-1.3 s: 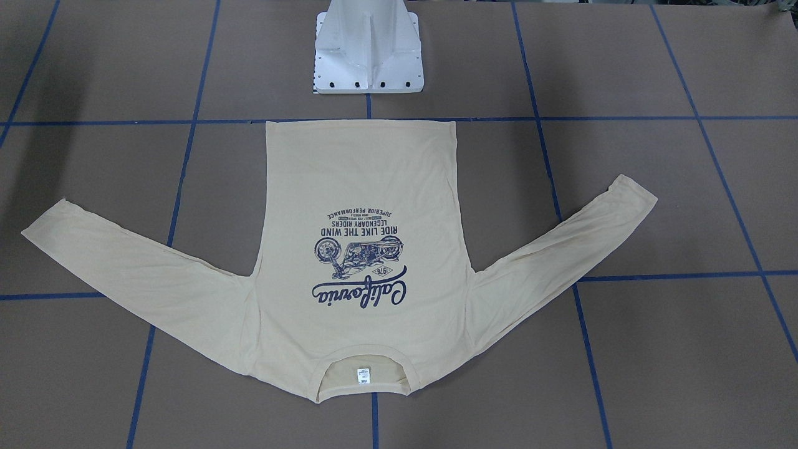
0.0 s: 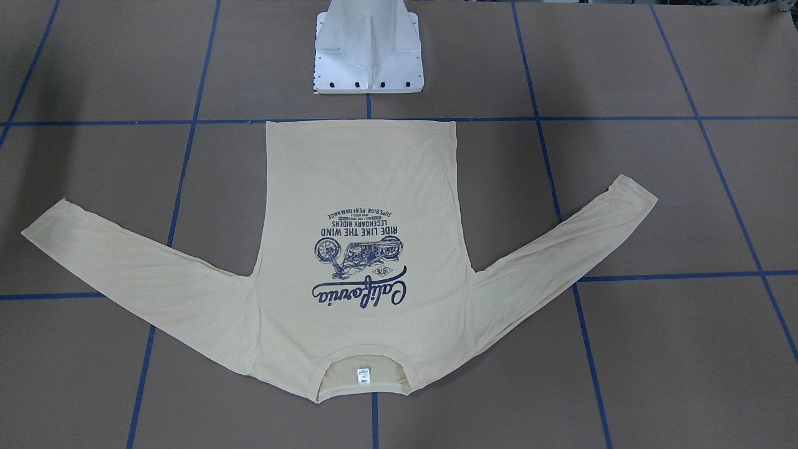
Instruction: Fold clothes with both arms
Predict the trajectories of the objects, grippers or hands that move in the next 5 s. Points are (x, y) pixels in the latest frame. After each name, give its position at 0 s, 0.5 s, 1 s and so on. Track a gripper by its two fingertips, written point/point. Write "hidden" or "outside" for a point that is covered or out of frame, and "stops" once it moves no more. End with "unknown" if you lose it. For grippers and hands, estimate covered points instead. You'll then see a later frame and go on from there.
robot's right gripper: outside outside outside outside (3, 208)/outside (36, 223)/outside (45, 226)/(11, 231) (48, 228)/(15, 232) (47, 231)/(16, 234) (45, 231)/(20, 234) (41, 232)/(25, 234)

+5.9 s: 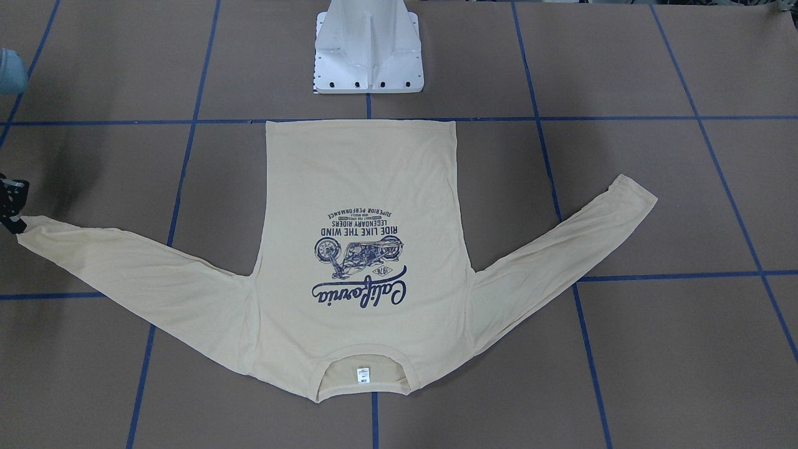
cream long-sleeve printed shirt: (357, 266) (360, 267) (365, 268) (381, 269) (386, 268) stops
robot's left gripper: outside outside outside outside outside outside outside outside outside (790, 180)/(734, 164) (736, 192)/(689, 178)
robot's right gripper: (17, 229)/(15, 229) (45, 243)/(44, 243) (205, 260)/(203, 261) (346, 299)/(344, 299) (442, 289)/(440, 289) (458, 276)/(456, 276) (473, 276)/(461, 275) (503, 266)/(452, 260) (411, 278)/(354, 272) (225, 241)/(162, 246) (87, 199)/(20, 211)

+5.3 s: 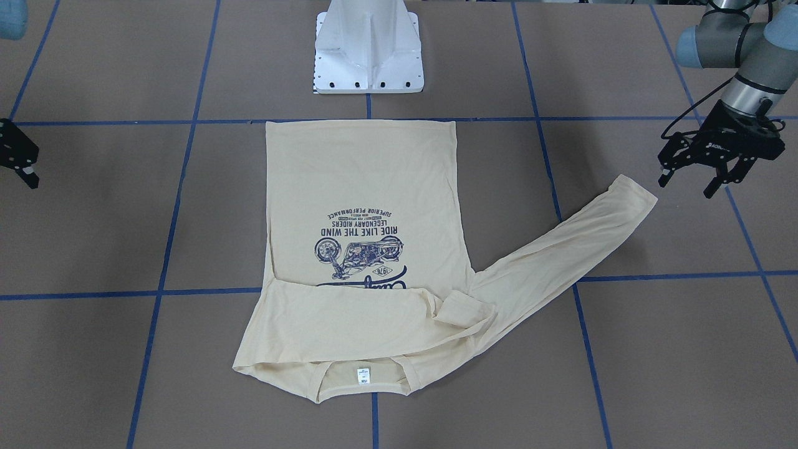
cream long-sleeve printed shirt: (388, 267) (388, 267) (388, 267) (388, 267) (388, 267) (388, 267) (388, 267) (387, 266) (382, 267) (373, 267) (368, 267)
robot's left gripper: (706, 196)/(663, 186) (686, 203)/(654, 195) (669, 204)/(646, 199) (664, 209)/(642, 203) (656, 207)/(637, 202) (653, 207)/(638, 202) (643, 202)/(643, 202) (634, 187)/(634, 187) (569, 197)/(569, 197) (466, 222)/(466, 222) (333, 267)/(332, 267)
robot's right gripper: (37, 187)/outside (9, 178)/outside stops

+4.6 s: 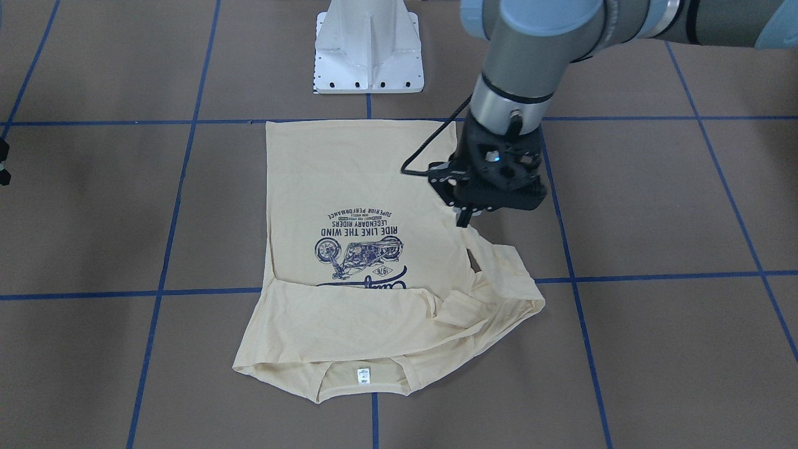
robot's left gripper: (445, 231)/(444, 231) (319, 272)/(319, 272) (268, 276)/(267, 276) (262, 271)/(237, 274) (312, 241)/(254, 239) (427, 204)/(378, 191) (503, 168)/(458, 156) (487, 140)/(447, 132) (468, 120)/(436, 115) (462, 123)/(441, 121) (458, 125)/(443, 123)
robot's right gripper: (6, 182)/outside (6, 182)/outside (6, 182)/outside (7, 183)/outside (48, 180)/outside (170, 158)/(117, 164) (249, 131)/(204, 134) (267, 115)/(223, 116) (273, 108)/(230, 108) stops

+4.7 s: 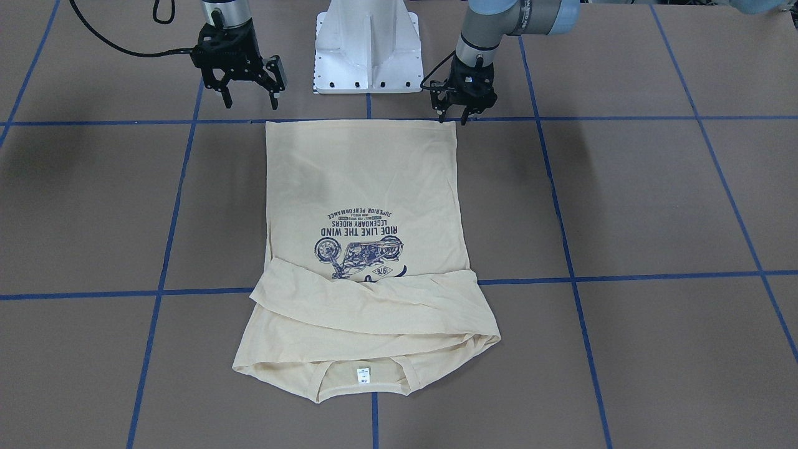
cream long-sleeve printed shirt: (365, 267) (365, 267) (365, 267) (365, 267) (365, 267) (365, 267) (365, 267) (365, 266) (370, 219) (368, 182) (366, 164)
robot's left gripper: (461, 125)/(441, 122) (456, 124)/(444, 123) (451, 124)/(449, 124) (451, 124)/(450, 124) (450, 123)/(449, 123) (450, 122)/(449, 122) (450, 123)/(450, 123) (449, 120)/(449, 120) (452, 54)/(452, 54) (458, 6)/(458, 6) (453, 41)/(452, 41)
robot's right gripper: (274, 109)/(232, 108) (274, 109)/(232, 108) (274, 112)/(232, 111) (276, 115)/(235, 113) (283, 122)/(247, 120) (283, 128)/(265, 127) (279, 128)/(268, 128) (275, 127)/(275, 127) (267, 88)/(266, 88) (256, 5)/(256, 5) (274, 53)/(274, 54)

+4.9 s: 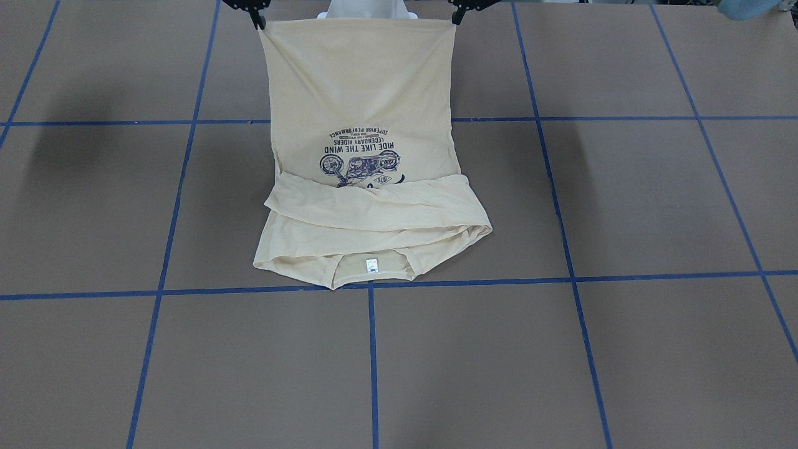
cream long-sleeve printed shirt: (365, 158) (367, 177) (368, 196) (369, 211) stops
robot's left gripper: (455, 22)/(455, 22) (454, 92)/(453, 92) (473, 131)/(473, 131) (484, 154)/(483, 154) (481, 205)/(480, 205) (479, 231)/(479, 231) (483, 236)/(483, 236) (490, 239)/(481, 239) (505, 232)/(462, 230) (500, 200)/(458, 194) (470, 168)/(435, 162)
robot's right gripper: (262, 28)/(262, 28) (287, 116)/(286, 116) (268, 165)/(267, 165) (257, 182)/(256, 182) (258, 214)/(257, 214) (263, 241)/(262, 241) (264, 253)/(263, 253) (263, 259)/(259, 259) (279, 259)/(240, 255) (272, 249)/(224, 246) (271, 248)/(222, 245)

